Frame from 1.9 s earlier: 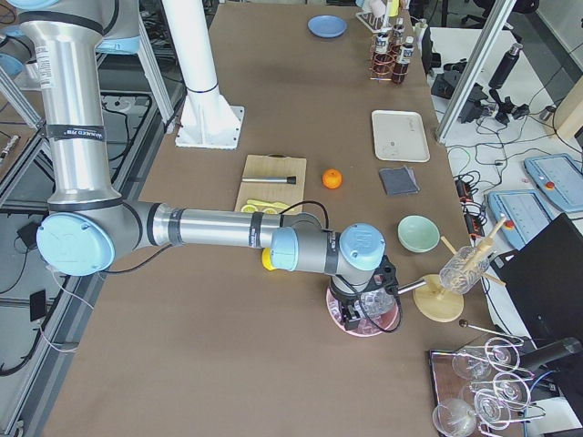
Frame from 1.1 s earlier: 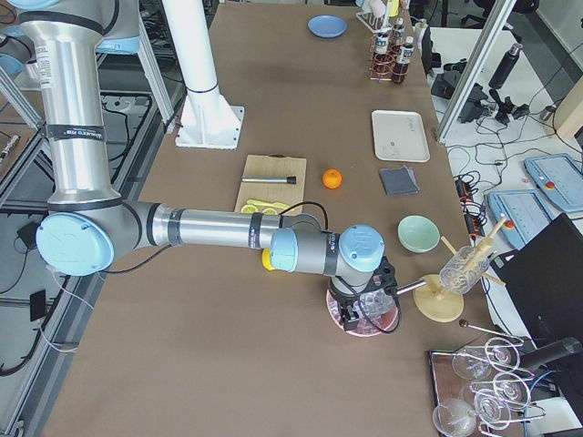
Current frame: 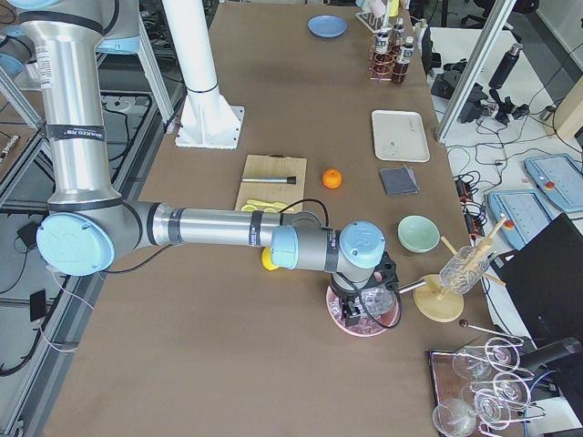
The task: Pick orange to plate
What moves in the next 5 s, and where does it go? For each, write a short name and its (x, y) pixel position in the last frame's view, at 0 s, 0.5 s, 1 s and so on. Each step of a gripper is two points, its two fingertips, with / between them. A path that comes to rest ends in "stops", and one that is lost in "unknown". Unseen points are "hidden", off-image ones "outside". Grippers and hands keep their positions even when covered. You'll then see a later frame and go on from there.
left gripper: outside outside outside outside outside (321, 9)/(320, 5) (322, 13)/(322, 9) (324, 17)/(323, 14) stops
right gripper: (353, 325)/(350, 315) (352, 325)/(349, 315) (351, 325)/(348, 315) (351, 325)/(348, 315) (350, 324)/(347, 314) (350, 323)/(347, 313) (350, 321)/(347, 311) (350, 319)/(347, 309) (351, 314)/(349, 304) (354, 309)/(351, 300) (356, 307)/(353, 298)

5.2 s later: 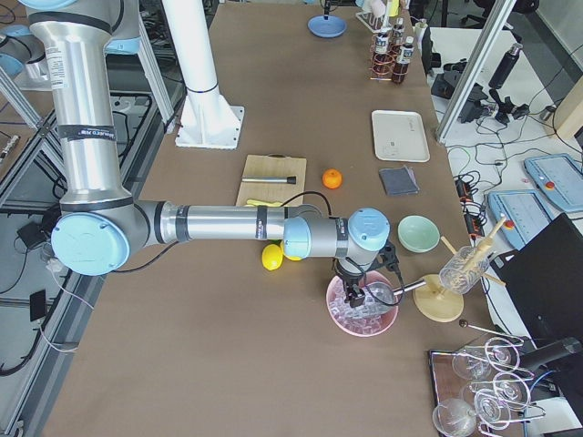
orange: (332, 178) (332, 178) (332, 178) (332, 178) (332, 178) (332, 178) (332, 178) (332, 178) (332, 175) (332, 172) (330, 145)
blue plate: (327, 25) (328, 26) (331, 28) (340, 36) (346, 47) (337, 69) (328, 92) (320, 112) (318, 118) (315, 123) (314, 125)
left gripper: (326, 19)/(326, 17) (329, 18)/(329, 16) (331, 18)/(331, 16) (337, 26)/(337, 23) (341, 36)/(341, 33) (332, 57)/(332, 55) (322, 79)/(322, 76) (314, 98)/(314, 96) (312, 104)/(311, 101) (309, 110)/(309, 107) (317, 96)/(316, 92)
right gripper: (357, 306)/(353, 297) (360, 301)/(356, 292) (362, 291)/(359, 282) (356, 240)/(354, 231) (351, 196)/(350, 188) (348, 193)/(347, 185) (345, 190)/(344, 182) (342, 187)/(341, 179) (337, 183)/(336, 174) (332, 180)/(332, 169) (328, 152)/(329, 141)

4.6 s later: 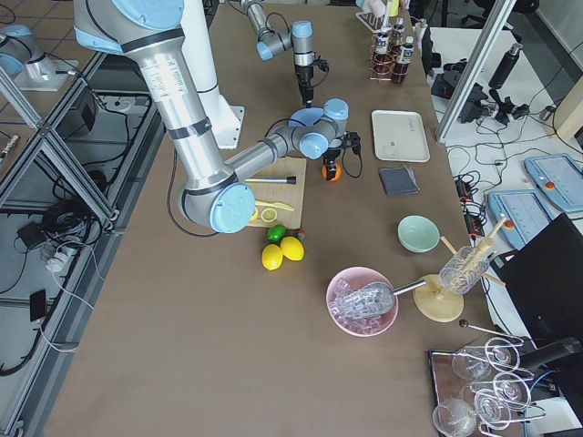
orange: (332, 171) (330, 133) (325, 120) (318, 122) hidden hidden hidden hidden (322, 131) stops
left gripper: (309, 112)/(308, 108) (320, 89)/(319, 84) (326, 77)/(325, 72) (330, 72)/(329, 67) (333, 55)/(332, 51) (336, 33)/(336, 30) outside outside outside outside outside
right gripper: (331, 178)/(331, 168) (327, 140)/(328, 130) (321, 128)/(322, 118) (314, 130)/(315, 120) (325, 150)/(326, 140) (343, 177)/(344, 168) (342, 235)/(341, 226) (336, 302)/(334, 291) (331, 363)/(328, 351) (332, 357)/(328, 346) (332, 351)/(329, 340)

